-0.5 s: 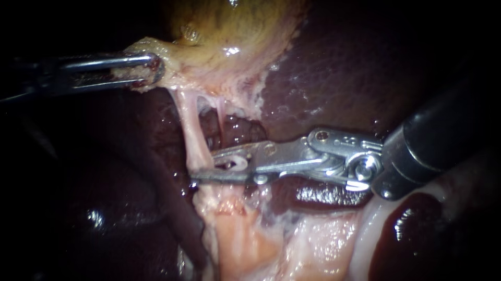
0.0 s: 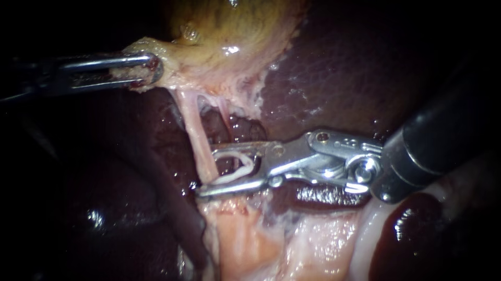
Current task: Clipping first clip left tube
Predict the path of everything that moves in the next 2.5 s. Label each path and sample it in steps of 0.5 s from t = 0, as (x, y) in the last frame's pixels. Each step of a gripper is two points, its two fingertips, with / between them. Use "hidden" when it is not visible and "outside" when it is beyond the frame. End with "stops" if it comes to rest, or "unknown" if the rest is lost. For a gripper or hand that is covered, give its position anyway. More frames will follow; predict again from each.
white surgical clip: (230, 168) (221, 176) (210, 179) (202, 196) (196, 222) (199, 218)
thick pale pink duct: (198, 140) (198, 141) (197, 142) (195, 150) (188, 165) (190, 161)
left gripper: (157, 58)/(154, 80) (157, 58)/(154, 80) (160, 59)/(157, 81) (161, 61)/(158, 83) (160, 69)/(156, 89) (160, 67)/(157, 88)
right gripper: (196, 193)/(207, 150) (189, 202)/(198, 157) (176, 206)/(183, 163) (167, 225)/(171, 180) (160, 254)/(160, 206) (163, 246)/(163, 205)

